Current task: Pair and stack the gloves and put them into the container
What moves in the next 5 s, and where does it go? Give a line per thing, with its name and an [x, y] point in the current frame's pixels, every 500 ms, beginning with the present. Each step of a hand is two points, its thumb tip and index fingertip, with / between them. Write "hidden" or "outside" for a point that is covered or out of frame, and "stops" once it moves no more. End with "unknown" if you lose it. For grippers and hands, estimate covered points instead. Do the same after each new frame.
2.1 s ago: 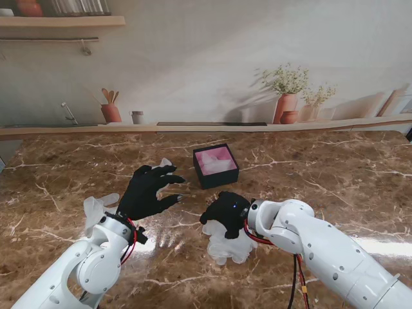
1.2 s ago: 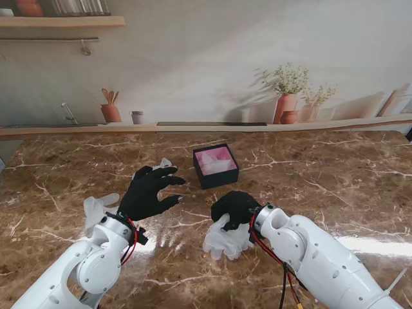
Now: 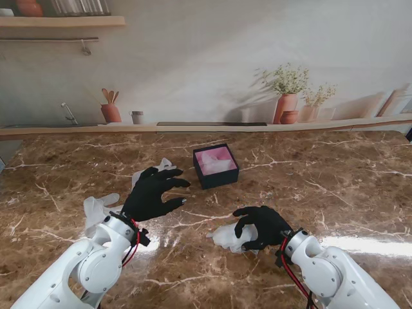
bunched pair of translucent gloves: [234, 237] [233, 237] [231, 230] [226, 193] [219, 168] [221, 162] [216, 163] [214, 164] [215, 164] [214, 160] [214, 160]
left robot hand: [185, 200]/[190, 185] [185, 200]/[191, 185] [185, 201]/[190, 185] [184, 201]/[189, 185] [179, 198]/[183, 181] [176, 198]/[180, 180] [174, 199]/[177, 181] stops
right robot hand: [243, 247]/[238, 236] [247, 246]/[239, 237] [243, 236]/[237, 233] [239, 200]/[233, 195] [231, 172]/[224, 167] [230, 161]/[223, 159] [223, 161]/[215, 159] [219, 164]/[212, 162] [211, 170]/[208, 164] [211, 166]/[207, 156] [216, 161]/[211, 151]

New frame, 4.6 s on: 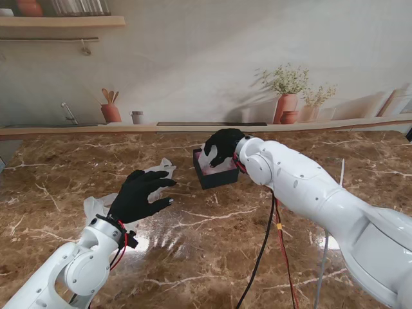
left robot hand: [173, 201]/[176, 183] [173, 200]/[177, 183] [173, 199]/[178, 183] [174, 197]/[178, 181] [174, 194]/[179, 179] [176, 190]/[181, 175] [175, 185]/[180, 171] [158, 176]/[163, 165] [140, 186]/[147, 177] [132, 195]/[139, 187] [131, 198]/[137, 191]
right robot hand: [212, 165]/[207, 154] [217, 159]/[212, 151] [223, 153]/[217, 147] [217, 167]/[211, 161] [215, 159]/[212, 149] [232, 175]/[232, 158] [246, 206]/[248, 187] [245, 209]/[247, 191] [244, 209]/[245, 191] stops

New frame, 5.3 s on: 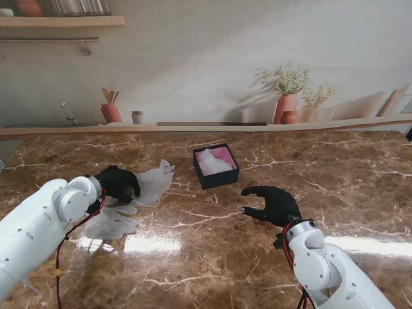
translucent white glove: [151, 185] [152, 185] [154, 184] [156, 185] [156, 188] [158, 187] [160, 186] [161, 190] [167, 202] [173, 211] [176, 214]
left robot hand: [131, 201]/[138, 195] [134, 201]/[138, 194] [139, 199]/[140, 193] [143, 199]/[143, 194] [143, 203]/[143, 197] [144, 204]/[144, 195] [147, 198]/[148, 193] [155, 198]/[156, 192] [165, 202]/[166, 196] [172, 207]/[173, 200] [173, 209]/[173, 203]
right robot hand: [241, 209]/[242, 194] [240, 209]/[241, 194] [240, 208]/[241, 193] [237, 207]/[236, 191] [230, 208]/[229, 193] [231, 209]/[229, 194] [228, 210]/[226, 193] [211, 219]/[204, 189] [195, 217]/[187, 182] [189, 208]/[182, 183] [185, 202]/[180, 192]

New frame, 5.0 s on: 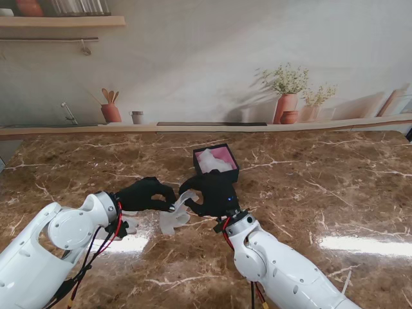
translucent white glove: [176, 214] [182, 216] [192, 220] [200, 237] [206, 264] [212, 269] [215, 254] [219, 242] [220, 237] stops
left robot hand: [173, 209]/[173, 203] [175, 204]/[177, 199] [181, 208]/[183, 201] [188, 223]/[190, 215] [196, 246]/[199, 238] [201, 245]/[203, 237] [204, 222]/[204, 216] [208, 211]/[208, 204] [193, 206]/[195, 196] [151, 202]/[156, 187] [103, 209]/[120, 196]
right robot hand: [185, 202]/[180, 192] [186, 202]/[185, 192] [194, 204]/[196, 194] [206, 222]/[210, 212] [215, 250]/[218, 239] [215, 243]/[219, 234] [220, 218]/[223, 211] [227, 207]/[229, 200] [232, 205]/[236, 193] [232, 203]/[239, 182] [230, 203]/[236, 182]

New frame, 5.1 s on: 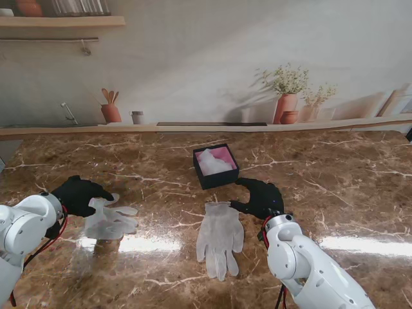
translucent white glove: [108, 218] [107, 218] [108, 219] [108, 220] [127, 217] [154, 193] [187, 196] [201, 198] [208, 204] [210, 219] [210, 245]
left robot hand: [94, 211]/[113, 199] [87, 218]/[96, 198] [87, 212]/[93, 192] [89, 213]/[90, 202] [111, 200]/[109, 192] [146, 184]/[144, 176] [180, 186]/[178, 177] [189, 187]/[188, 177] [191, 193]/[190, 179] [193, 208]/[193, 190] [195, 233]/[191, 217]
right robot hand: [229, 203]/[236, 182] [230, 203]/[236, 182] [230, 204]/[236, 183] [231, 204]/[237, 183] [226, 204]/[230, 184] [210, 205]/[221, 187] [201, 207]/[214, 193] [207, 201]/[214, 189] [212, 199]/[216, 189] [216, 210]/[221, 200] [221, 231]/[224, 221]

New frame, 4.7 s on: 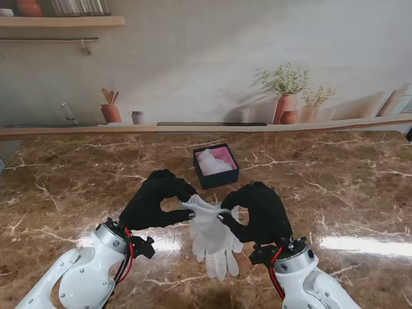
translucent white glove: [210, 225] [210, 257] [215, 261] [219, 252] [220, 242] stops
left robot hand: [194, 214]/[194, 196] [196, 244]/[189, 229] [202, 253]/[195, 240] [207, 238]/[200, 226] [207, 219]/[202, 207] [206, 211]/[204, 201] [203, 208]/[203, 195] [197, 203]/[197, 185] [192, 203]/[192, 183] [189, 203]/[188, 183] [186, 204]/[186, 185]
right robot hand: [218, 216]/[223, 207] [222, 239]/[225, 229] [225, 241]/[227, 233] [225, 224]/[227, 217] [224, 209]/[226, 202] [228, 207]/[230, 199] [229, 207]/[232, 196] [226, 209]/[229, 193] [224, 216]/[222, 199] [222, 220]/[217, 206] [223, 217]/[216, 206]

